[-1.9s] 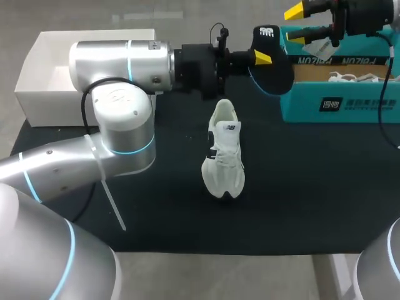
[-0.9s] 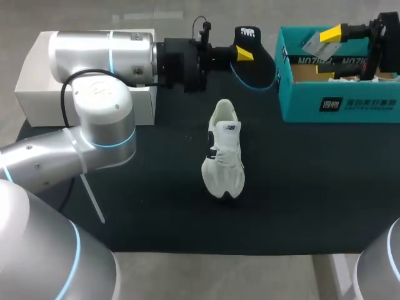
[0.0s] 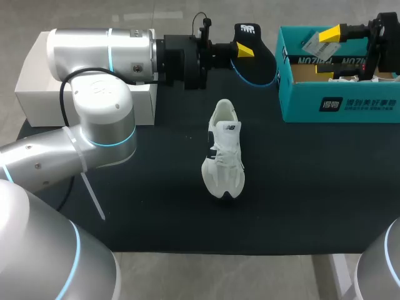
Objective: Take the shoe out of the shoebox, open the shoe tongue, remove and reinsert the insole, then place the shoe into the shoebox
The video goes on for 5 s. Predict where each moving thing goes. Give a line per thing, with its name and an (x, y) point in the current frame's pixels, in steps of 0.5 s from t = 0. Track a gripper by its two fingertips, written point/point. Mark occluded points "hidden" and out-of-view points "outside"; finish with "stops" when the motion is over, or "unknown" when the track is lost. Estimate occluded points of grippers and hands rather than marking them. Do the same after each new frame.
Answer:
black and blue insole: (253, 57) (252, 53) (251, 49) (246, 49) (241, 49) (236, 52) (231, 54) (230, 55) stops
robot's left gripper: (252, 56)/(252, 57) (252, 55)/(252, 56) (248, 49)/(248, 51) (243, 47)/(243, 49) (243, 44)/(243, 45) (234, 43)/(234, 44) (231, 43)/(231, 42) (229, 42)/(229, 41) (228, 41)/(228, 40) (229, 40)/(229, 39) (229, 47)/(229, 45)

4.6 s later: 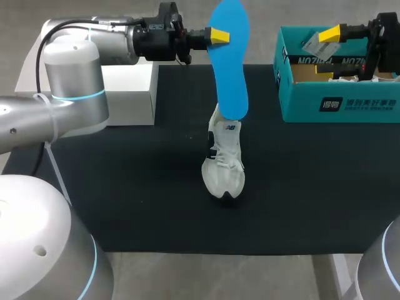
robot's right gripper: (318, 40)/(315, 68) (318, 40)/(315, 68) (318, 40)/(315, 68) (317, 41)/(315, 68) (312, 21)/(316, 52) outside/(308, 28) outside/(307, 6) outside outside outside/(290, 2) (219, 2)/(265, 4)

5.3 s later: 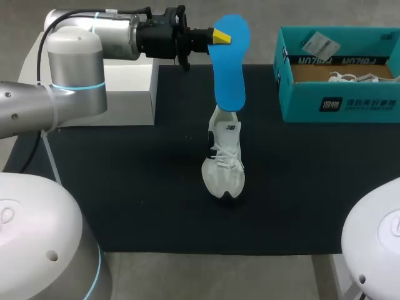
black and blue insole: (229, 62) (227, 73) stops
robot's left gripper: (230, 43)/(230, 42) (227, 56)/(227, 55) stops
robot's right gripper: outside/(258, 0) (206, 21)/(252, 21) (207, 37)/(251, 38) (207, 35)/(251, 37) (207, 35)/(251, 37) (210, 22)/(253, 30) (238, 6)/(277, 26) (247, 7)/(279, 32) (254, 8)/(277, 37) (259, 27)/(273, 54) (268, 36)/(262, 64)

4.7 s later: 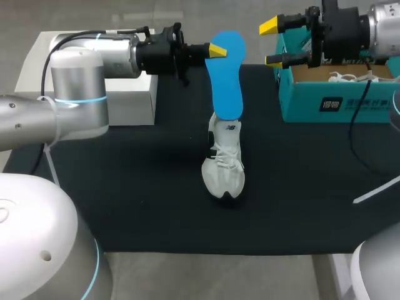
black and blue insole: (227, 74) (227, 74) (227, 74) (225, 70) (222, 59) (221, 50) (222, 43) (220, 42) (216, 41) (218, 45) (219, 45)
robot's left gripper: (226, 56)/(226, 55) (226, 56)/(226, 55) (226, 56)/(226, 55) (225, 54)/(225, 53) (220, 41)/(220, 40) (218, 37)/(218, 37) (222, 35)/(222, 36) (219, 37)/(219, 38) (214, 41)/(214, 42) (217, 44)/(217, 45) (217, 45)/(217, 46)
robot's right gripper: (260, 32)/(265, 59) (272, 44)/(265, 71) (280, 49)/(279, 76) stops

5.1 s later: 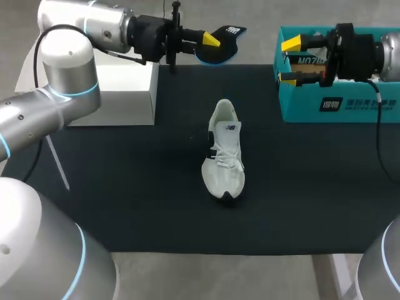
black and blue insole: (219, 45) (221, 40) (234, 47) (246, 50) (254, 48) (257, 49) (256, 50) (258, 51) (261, 52) (261, 53) (261, 49)
robot's left gripper: (219, 47)/(219, 48) (221, 43)/(221, 45) (234, 51)/(234, 53) (246, 54)/(246, 55) (253, 51)/(253, 53) (257, 52)/(257, 53) (256, 51)/(256, 55) (224, 43)/(222, 70) (170, 48)/(163, 78) (112, 57)/(99, 83) (65, 60)/(49, 87)
robot's right gripper: (281, 49)/(280, 76) (281, 49)/(280, 76) (277, 42)/(276, 71) (263, 41)/(265, 64) (261, 48)/(262, 60) (259, 49)/(260, 58) (259, 53)/(259, 55) (264, 54)/(264, 55) stops

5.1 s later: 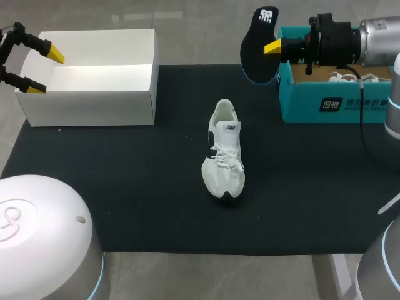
black and blue insole: (261, 47) (262, 43) (261, 31) (255, 23) (255, 23) (254, 24) (248, 30) (239, 44) (231, 59) (227, 64) (227, 65)
robot's left gripper: (63, 63)/(47, 89) (76, 64)/(61, 89) (80, 64)/(64, 89) stops
robot's right gripper: (264, 51)/(264, 53) (265, 47)/(265, 48) (265, 33)/(265, 34) (259, 28)/(259, 28) (259, 27)/(259, 28) (259, 27)/(260, 27) (252, 38)/(253, 38) (243, 60)/(243, 60) (233, 74)/(234, 74) (230, 79)/(230, 79) (229, 79)/(229, 80)

